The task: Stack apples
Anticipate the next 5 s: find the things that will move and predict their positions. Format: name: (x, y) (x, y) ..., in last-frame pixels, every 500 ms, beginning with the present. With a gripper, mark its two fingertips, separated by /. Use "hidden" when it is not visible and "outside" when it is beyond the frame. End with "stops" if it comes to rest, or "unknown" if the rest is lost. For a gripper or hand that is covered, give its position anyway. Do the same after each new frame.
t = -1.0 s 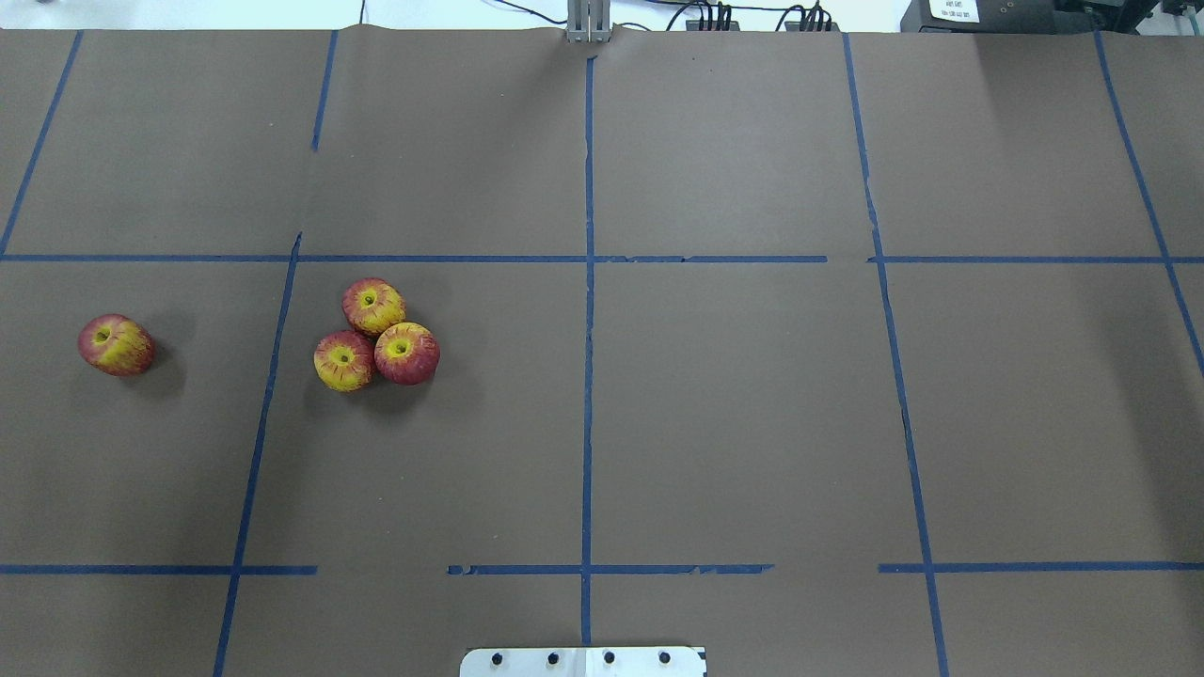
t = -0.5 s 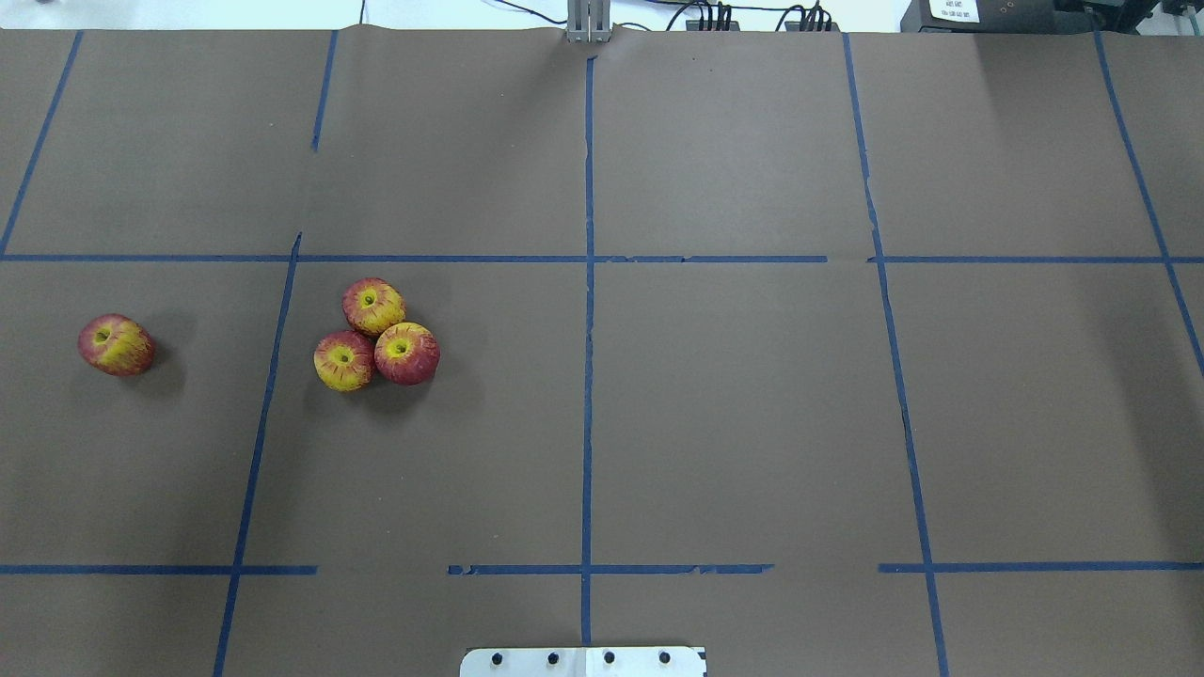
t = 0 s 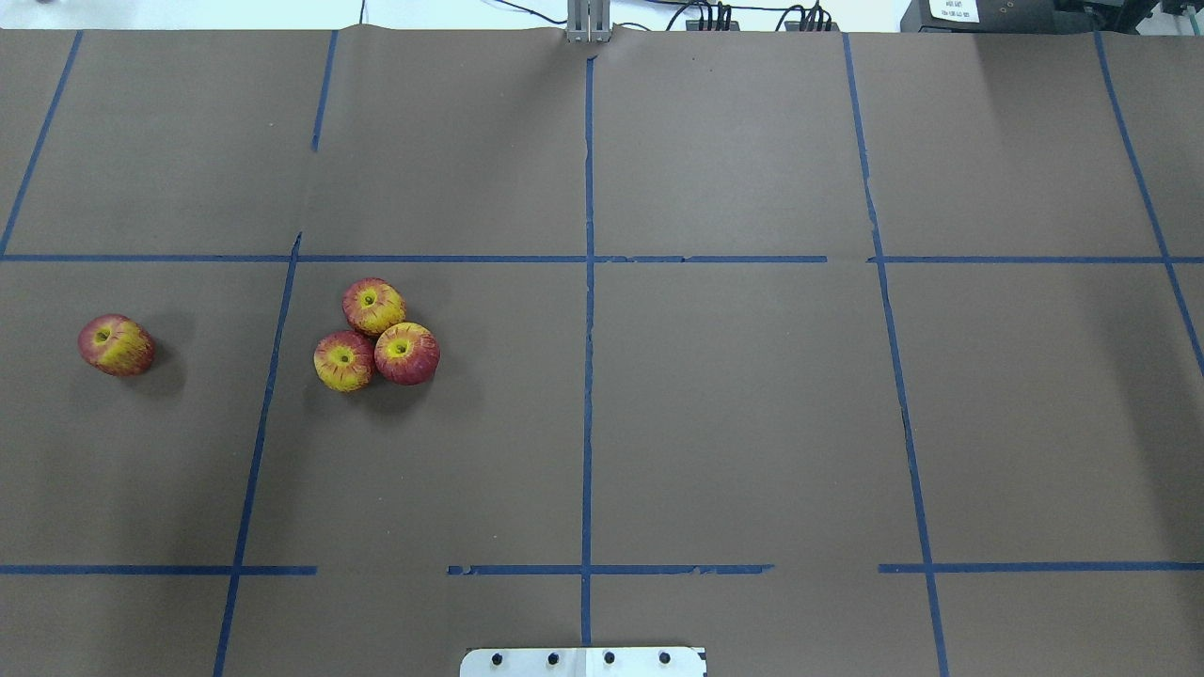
red-yellow apple: (117, 344) (117, 344) (117, 344) (117, 344) (117, 344) (117, 344) (143, 338) (229, 319) (316, 300) (350, 303) (350, 308)
robot's left gripper: outside outside outside/(68, 311) (63, 322)/(131, 322) (78, 335)/(145, 335) (85, 347)/(150, 349) (106, 351)/(156, 352) (163, 316)/(217, 308) (285, 302)/(337, 282) (333, 318)/(383, 295) (334, 322)/(384, 298)

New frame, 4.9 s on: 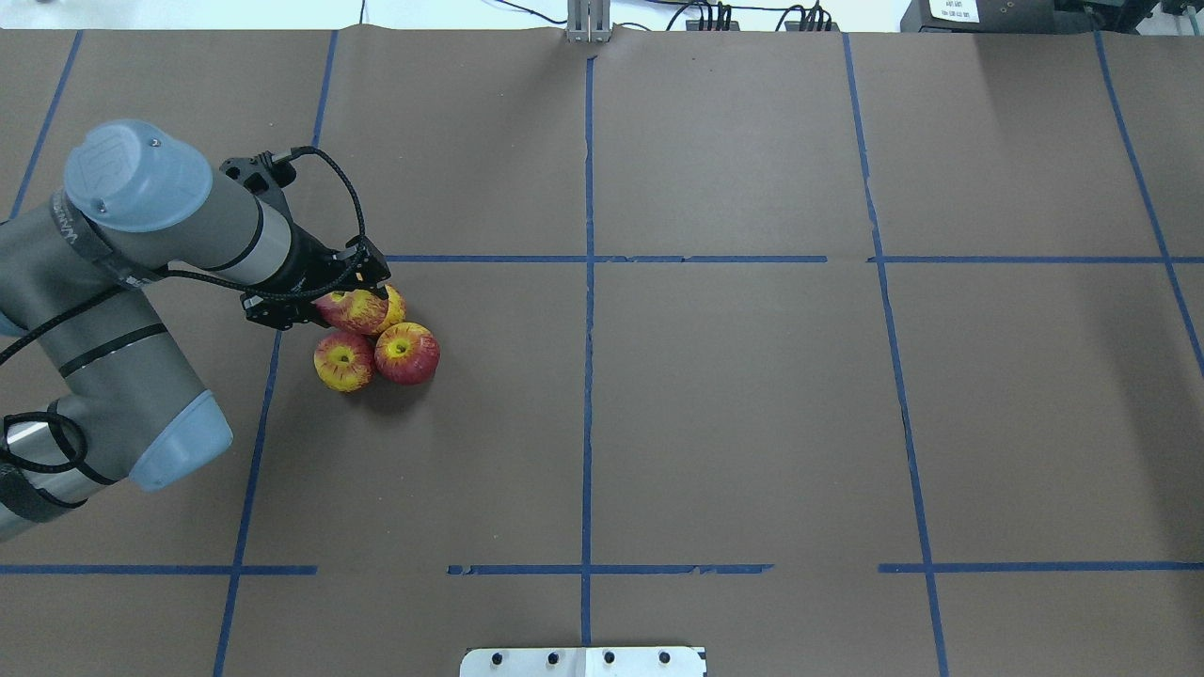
robot's left gripper: (335, 321)/(385, 297) (334, 328)/(384, 305) (335, 336)/(386, 312) (334, 336)/(385, 312) (320, 338)/(387, 308) (289, 297)/(356, 265) (148, 233)/(222, 225) outside outside outside outside

